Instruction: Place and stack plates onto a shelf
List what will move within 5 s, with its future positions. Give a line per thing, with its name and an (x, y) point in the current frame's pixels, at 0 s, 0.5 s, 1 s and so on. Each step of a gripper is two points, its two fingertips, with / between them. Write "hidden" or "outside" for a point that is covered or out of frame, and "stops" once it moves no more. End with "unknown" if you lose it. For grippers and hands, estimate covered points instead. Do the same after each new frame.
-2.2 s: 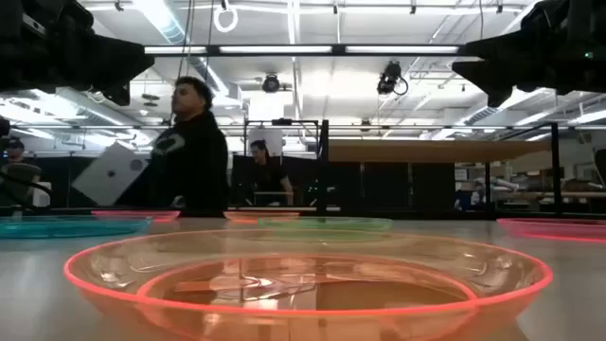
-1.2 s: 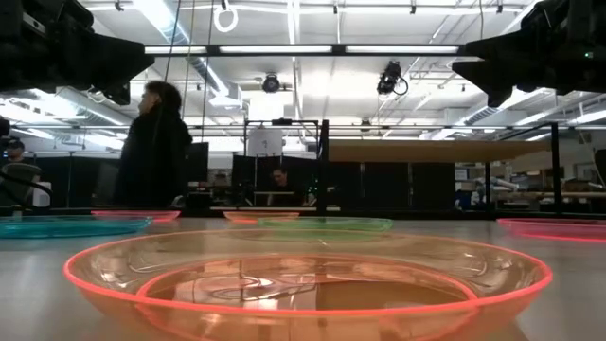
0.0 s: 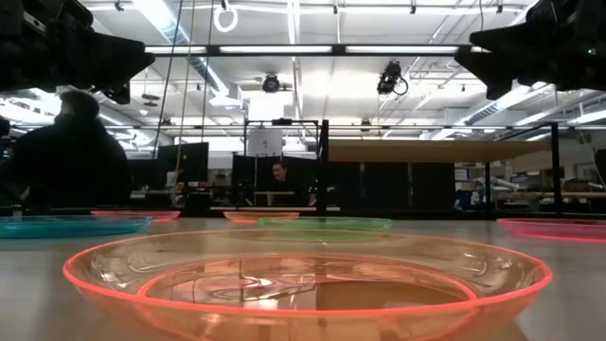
green translucent plate: (325, 228) (325, 228) (325, 228) (325, 228) (325, 228) (325, 228) (325, 228) (324, 228) (320, 228) (325, 229) (326, 215)
robot's right gripper: (467, 41)/(453, 59) (465, 17)/(451, 48) outside/(419, 24) (375, 13)/(377, 45) (370, 119)/(386, 141) (374, 188)/(397, 204) (369, 212)/(393, 226) (365, 220)/(386, 233) (374, 227)/(381, 232) (377, 229)/(378, 230) (375, 219)/(375, 219)

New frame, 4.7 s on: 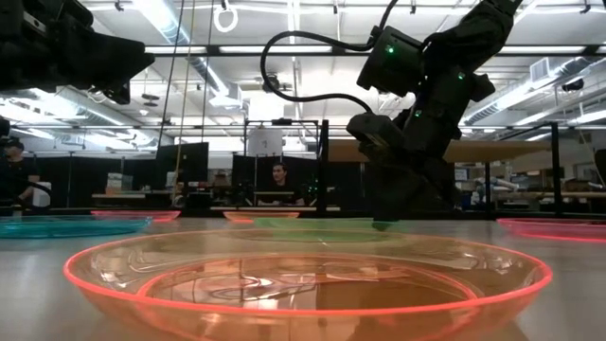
green translucent plate: (325, 228) (328, 206) (319, 81) (348, 48) (365, 77) (370, 112) (371, 132) (368, 136) stops
robot's right gripper: (378, 229)/(378, 230) (368, 195)/(369, 196) (356, 107)/(357, 108) (385, 73)/(385, 73) (399, 91)/(399, 92) (405, 120)/(405, 121) (404, 139)/(404, 139) (398, 141)/(399, 142) (395, 137)/(396, 138) stops

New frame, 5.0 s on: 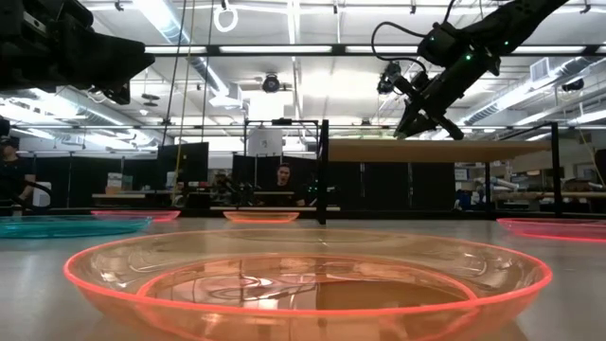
robot's left gripper: (154, 60)/(144, 50) (154, 60)/(144, 50) (154, 60)/(144, 50) (154, 56)/(144, 46) (159, 45)/(151, 33) (171, 79)/(167, 69) (144, 134)/(142, 129) (112, 175)/(111, 172) (100, 199)/(100, 196) (96, 210)/(98, 207) (90, 226)/(92, 223)
robot's right gripper: (394, 136)/(397, 139) (392, 135)/(399, 141) (389, 133)/(400, 142) (383, 124)/(394, 134) (364, 83)/(369, 98) (349, 56)/(351, 74) (337, 12)/(335, 35) outside/(334, 9) stops

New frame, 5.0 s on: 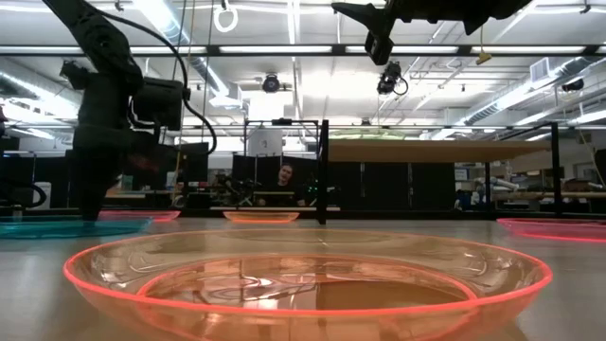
blue translucent plate: (68, 226) (78, 214) (83, 220) (158, 198) (231, 146) (267, 102) (273, 91) (272, 88) (273, 85) stops
robot's left gripper: (90, 226)/(92, 223) (90, 227)/(91, 226) (91, 226)/(91, 226) (138, 201)/(139, 201) (218, 136)/(218, 136) (246, 98)/(246, 98) (247, 96)/(247, 96) (247, 96)/(247, 95) (248, 95)/(249, 94) (255, 90)/(258, 84) (257, 84)/(259, 78)
robot's right gripper: outside/(333, 7) outside/(333, 7) (330, 6)/(330, 31) (333, 44)/(340, 66) (337, 56)/(345, 77) (322, 59)/(330, 80) (303, 75)/(310, 95) (307, 69)/(310, 78) stops

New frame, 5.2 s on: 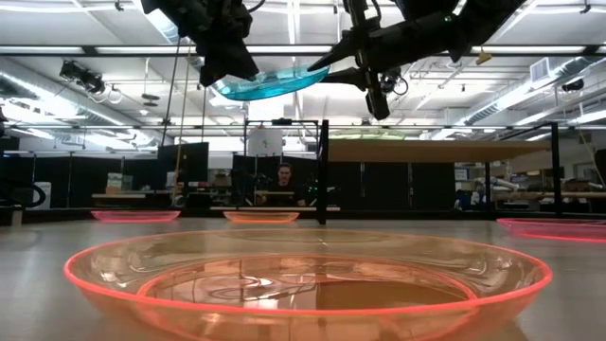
blue translucent plate: (271, 82) (278, 65) (289, 43) (343, 27) (387, 60) (415, 87) (440, 112) (455, 124) (456, 125) stops
robot's left gripper: (255, 79)/(257, 73) (250, 75)/(252, 69) (240, 86)/(242, 81) stops
robot's right gripper: (309, 72)/(311, 81) (311, 77)/(312, 80) (320, 56)/(321, 59) (371, 40)/(371, 42) (415, 61)/(415, 63) (440, 80)/(441, 81) (461, 100)/(463, 101) (473, 114)/(475, 115) (474, 117)/(476, 117) (476, 122)/(479, 124) (477, 123)/(479, 124)

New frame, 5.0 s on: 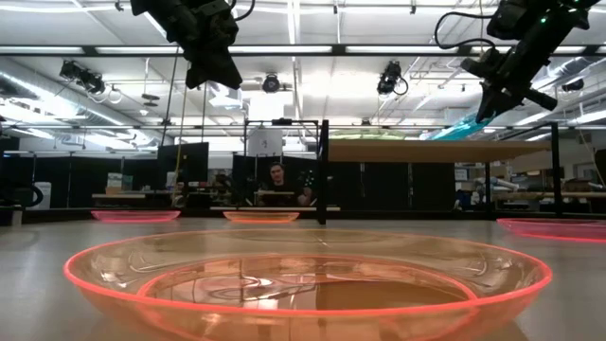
blue translucent plate: (458, 129) (460, 128) (454, 133) (448, 138) stops
robot's left gripper: (239, 87)/(241, 82) (239, 87)/(241, 82) (239, 87)/(241, 82) (237, 90)/(240, 85) (217, 108)/(221, 105) (200, 148)/(204, 146) (180, 179)/(184, 179) (175, 185)/(178, 185) (168, 184)/(175, 186) (167, 195)/(174, 197) (160, 205)/(166, 207)
robot's right gripper: (477, 123)/(479, 124) (477, 124)/(482, 126) (476, 123)/(483, 126) (473, 122)/(480, 126) (462, 111)/(468, 116) (447, 94)/(452, 101) (430, 73)/(435, 81) (429, 65)/(433, 74) (419, 40)/(422, 50) (416, 29)/(418, 40) (416, 29)/(418, 40)

